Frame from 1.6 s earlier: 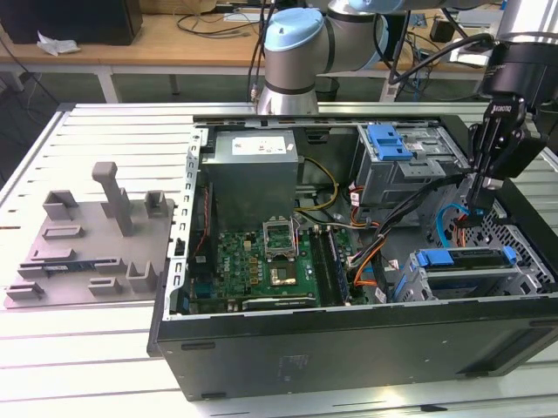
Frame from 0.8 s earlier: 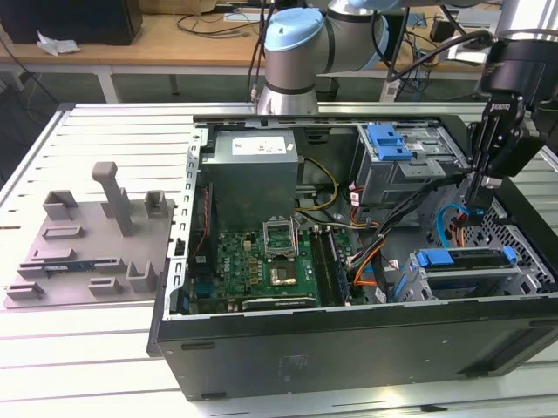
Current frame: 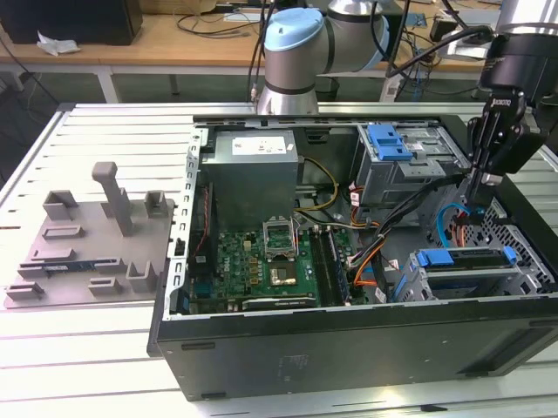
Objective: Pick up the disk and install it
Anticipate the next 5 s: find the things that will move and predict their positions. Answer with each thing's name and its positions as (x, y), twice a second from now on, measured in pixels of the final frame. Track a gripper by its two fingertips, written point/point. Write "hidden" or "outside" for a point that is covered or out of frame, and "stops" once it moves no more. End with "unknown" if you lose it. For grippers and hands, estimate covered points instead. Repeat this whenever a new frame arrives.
black SATA power connector: (475, 212) (478, 215) (480, 218) (481, 219) (483, 220) (483, 221) (483, 222) (484, 223) (482, 225) (480, 226) (477, 227)
gripper: (476, 200)/(479, 201) (477, 201)/(480, 203) (482, 213)/(484, 215) (485, 217)/(488, 219) (486, 215)/(489, 218) (487, 213)/(489, 216) (486, 215)/(489, 218) (487, 218)/(489, 221) (487, 219)/(490, 223) (487, 220)/(489, 224) (483, 223)/(486, 226)

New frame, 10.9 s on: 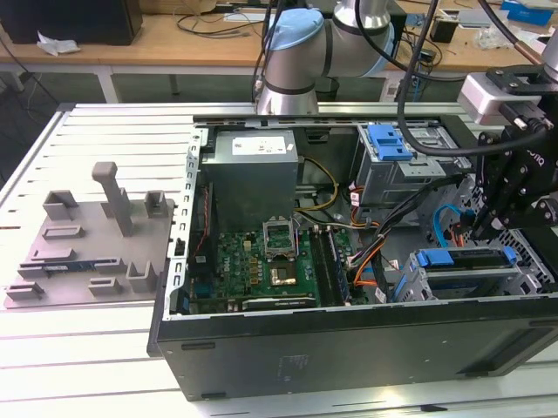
black SATA power connector: (480, 233) (480, 233) (482, 233) (483, 234) (484, 236) (487, 240) (489, 244) stops
gripper: (481, 228)/(484, 233) (483, 228)/(485, 233) (484, 228)/(486, 233) (484, 229)/(487, 234) (485, 231)/(488, 235) (488, 234)/(491, 239) (490, 237)/(493, 242) stops

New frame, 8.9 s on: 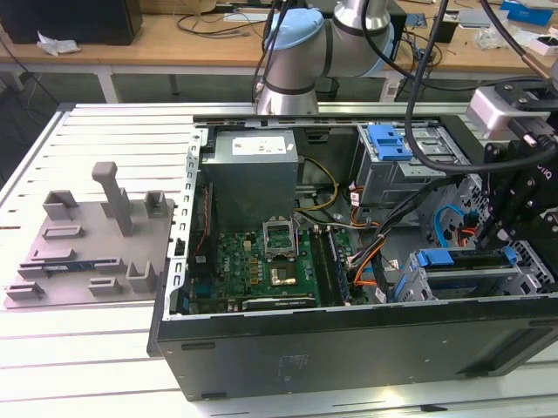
gripper: (486, 238)/(489, 243) (486, 238)/(489, 243) (485, 239)/(488, 244) (485, 240)/(488, 245) (484, 241)/(487, 245) (484, 242)/(487, 247) (483, 244)/(486, 249) (482, 245)/(485, 249) (480, 239)/(488, 253) (482, 225)/(496, 247) (486, 214)/(501, 236)

